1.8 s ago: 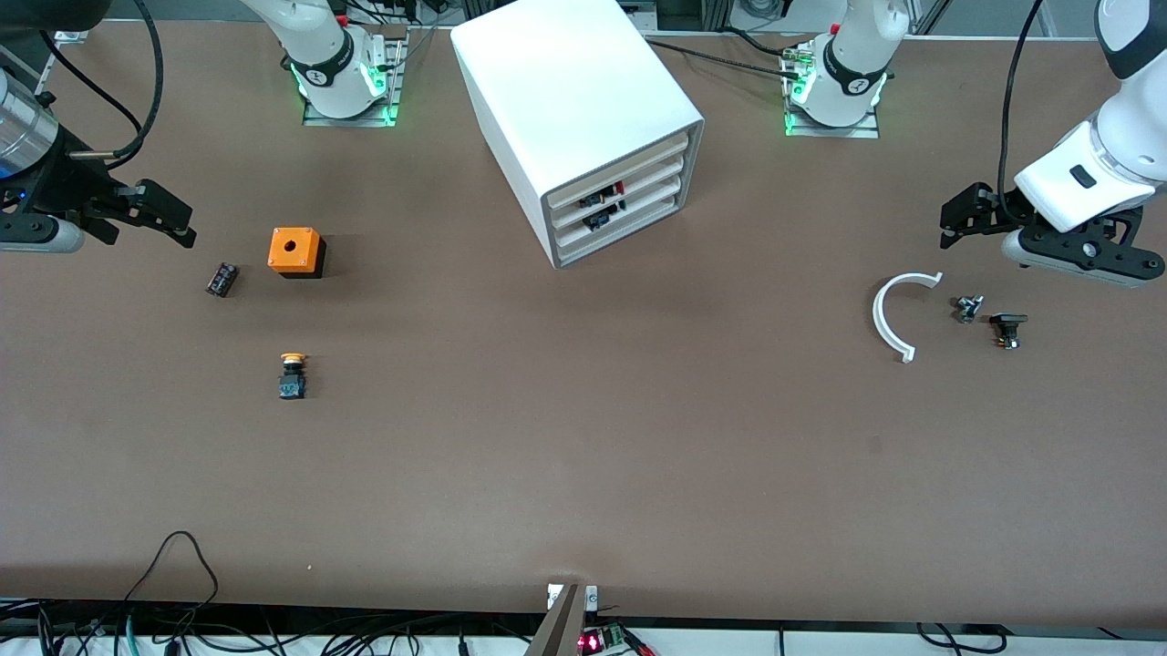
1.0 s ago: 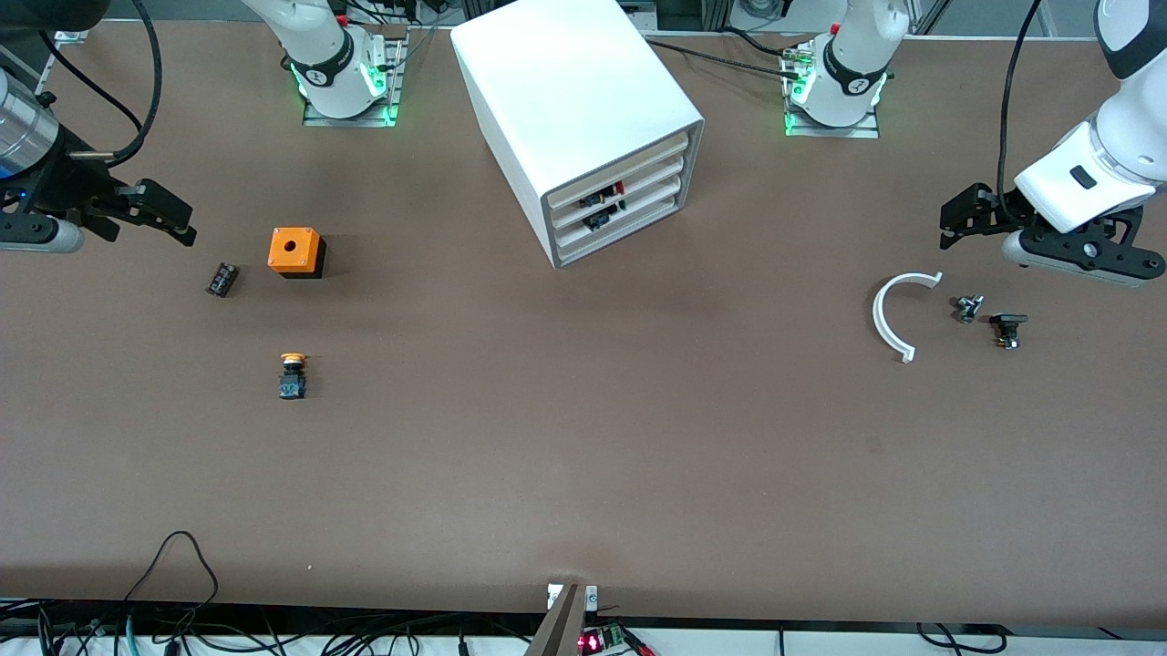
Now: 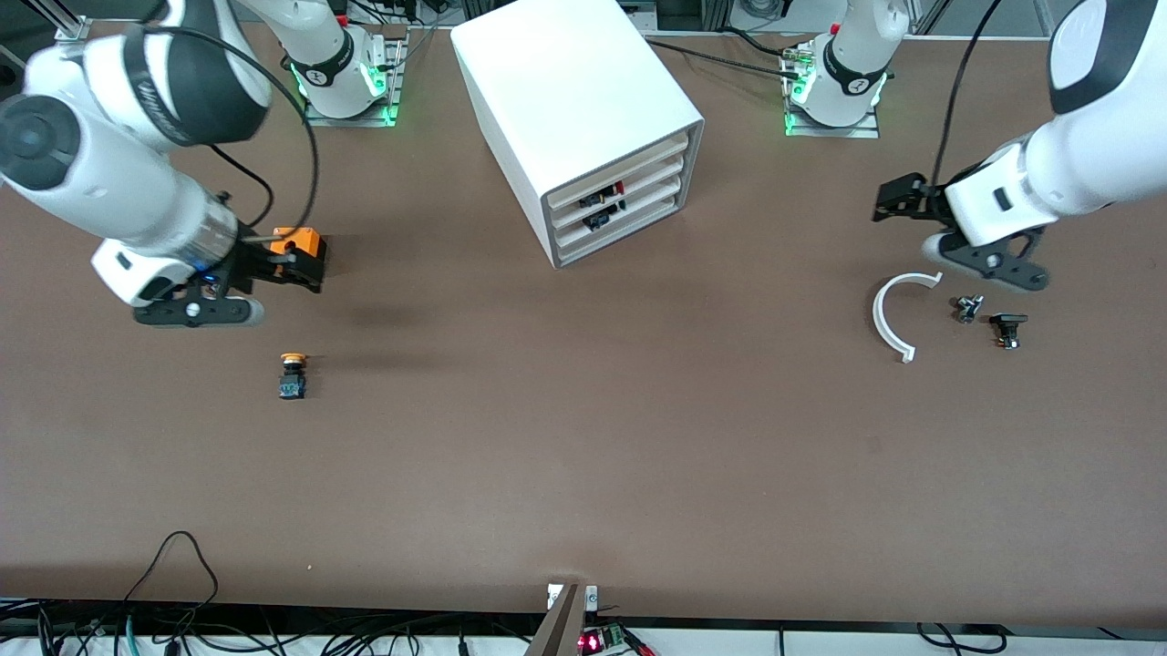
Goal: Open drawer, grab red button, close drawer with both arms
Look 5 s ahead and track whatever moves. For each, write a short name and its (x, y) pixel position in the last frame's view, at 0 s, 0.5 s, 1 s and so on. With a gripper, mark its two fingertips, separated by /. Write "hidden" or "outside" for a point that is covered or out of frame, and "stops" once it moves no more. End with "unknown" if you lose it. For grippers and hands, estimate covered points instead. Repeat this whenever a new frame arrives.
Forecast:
red push button: (602, 193) (602, 193) (602, 193) (602, 193) (602, 193) (602, 193) (605, 200) (627, 237) (640, 256) stops
white cabinet drawer: (596, 157) (596, 157) (596, 157) (596, 157) (596, 157) (596, 157) (600, 162) (620, 197) (631, 215) stops
robot's left gripper: (877, 216)/(937, 238) (796, 208)/(836, 236) (735, 219)/(756, 244) (676, 213)/(690, 236) (655, 190)/(663, 208) (642, 181)/(646, 194) (640, 183)/(640, 187) (667, 229)/(668, 233) (682, 249)/(684, 259) (715, 246)/(724, 266) (771, 241)/(795, 261)
robot's right gripper: (250, 287)/(313, 287) (317, 282)/(372, 301) (375, 288)/(419, 324) (405, 303)/(437, 350) (424, 312)/(448, 365) (436, 317)/(453, 372) (445, 317)/(460, 374) (488, 295)/(508, 350) (557, 268)/(578, 319) (608, 256)/(629, 302) (625, 254)/(645, 297)

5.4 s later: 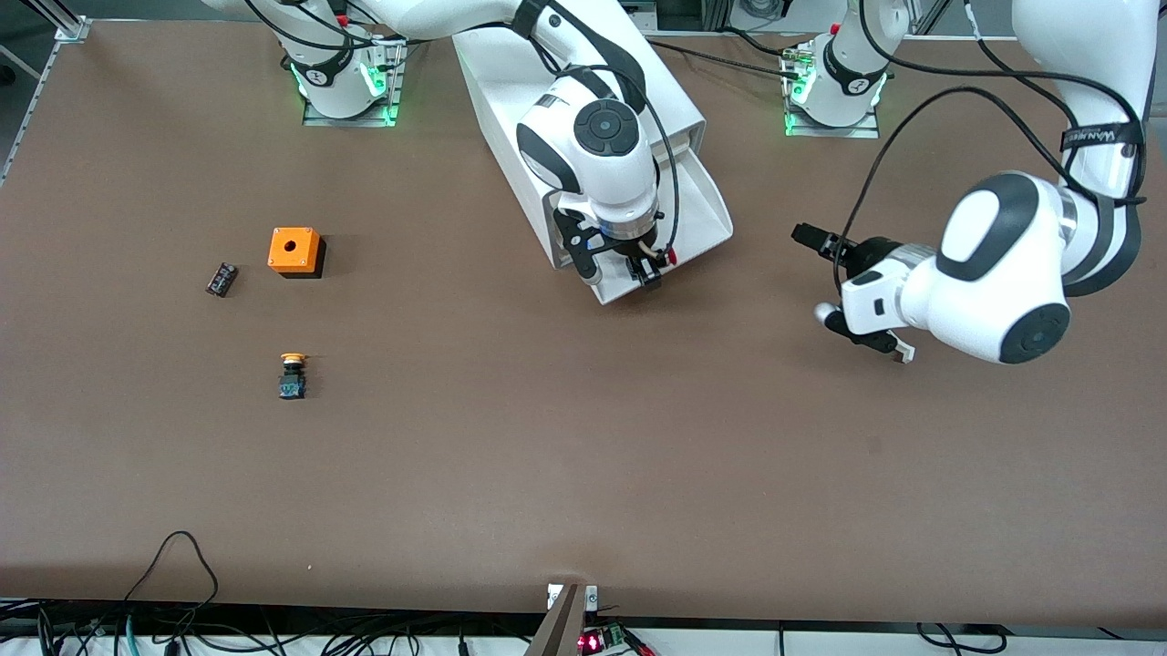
red push button: (651, 262) (651, 257) (651, 250) (649, 254) (604, 271) (495, 307) (389, 345) (348, 365) (333, 373) stops
white cabinet drawer: (634, 222) (634, 222) (634, 222) (634, 222) (634, 222) (634, 222) (634, 222) (634, 222) (630, 215) (623, 202) (610, 181)
robot's left gripper: (795, 231)/(838, 252) (785, 224)/(834, 244) (786, 224)/(835, 244) (787, 224)/(835, 244) (792, 235)/(846, 246) (795, 281)/(855, 283) (762, 335)/(820, 326) (692, 340)/(743, 321) (653, 313)/(700, 294) (633, 276)/(680, 259) (612, 241)/(658, 224)
robot's right gripper: (632, 256)/(647, 287) (632, 252)/(649, 286) (632, 247)/(651, 287) (638, 262)/(645, 278) (592, 277)/(604, 292) (485, 320)/(503, 328) (367, 362)/(387, 364) (337, 379)/(355, 379) (318, 389)/(336, 389) (296, 401)/(333, 400) (222, 395)/(280, 395)

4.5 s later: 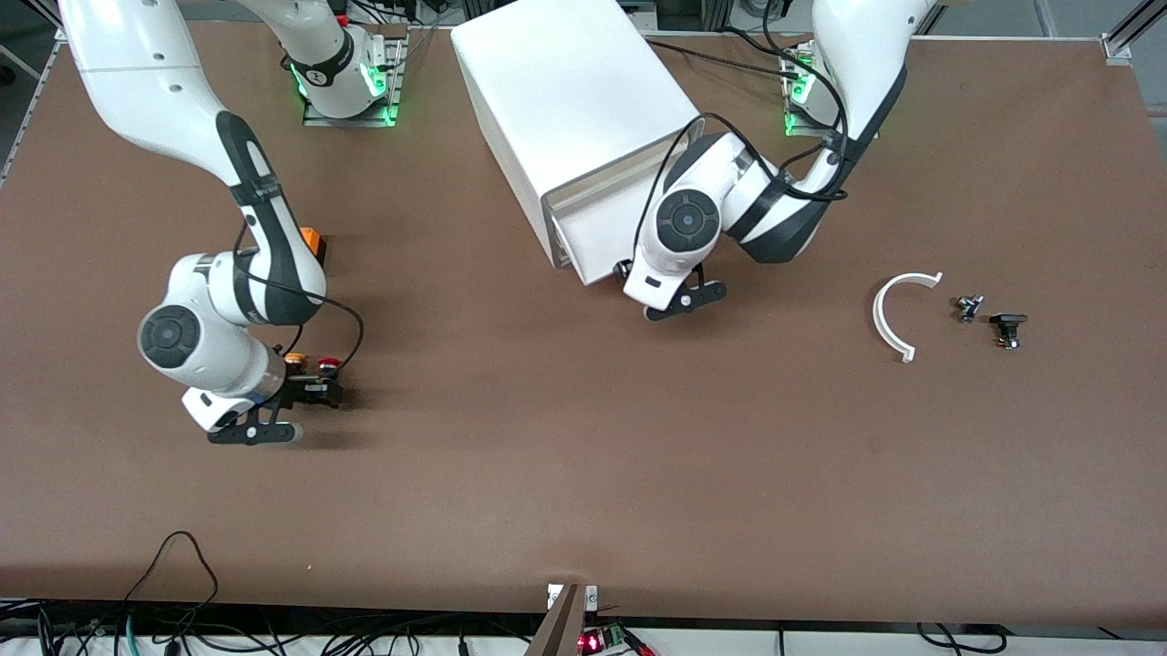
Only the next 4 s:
white cabinet drawer: (622, 200) (609, 179) (597, 157) stops
robot's left gripper: (631, 272)/(678, 255) (610, 239)/(657, 223) (604, 227)/(650, 211) (599, 219)/(645, 203) (611, 234)/(658, 215) (687, 256)/(744, 246) (789, 271)/(856, 277) (924, 259)/(999, 272) (951, 230)/(1026, 240)
robot's right gripper: (290, 403)/(331, 402) (217, 391)/(274, 392) (166, 341)/(230, 345) (123, 261)/(191, 268) (113, 220)/(182, 227) (118, 212)/(189, 218) stops

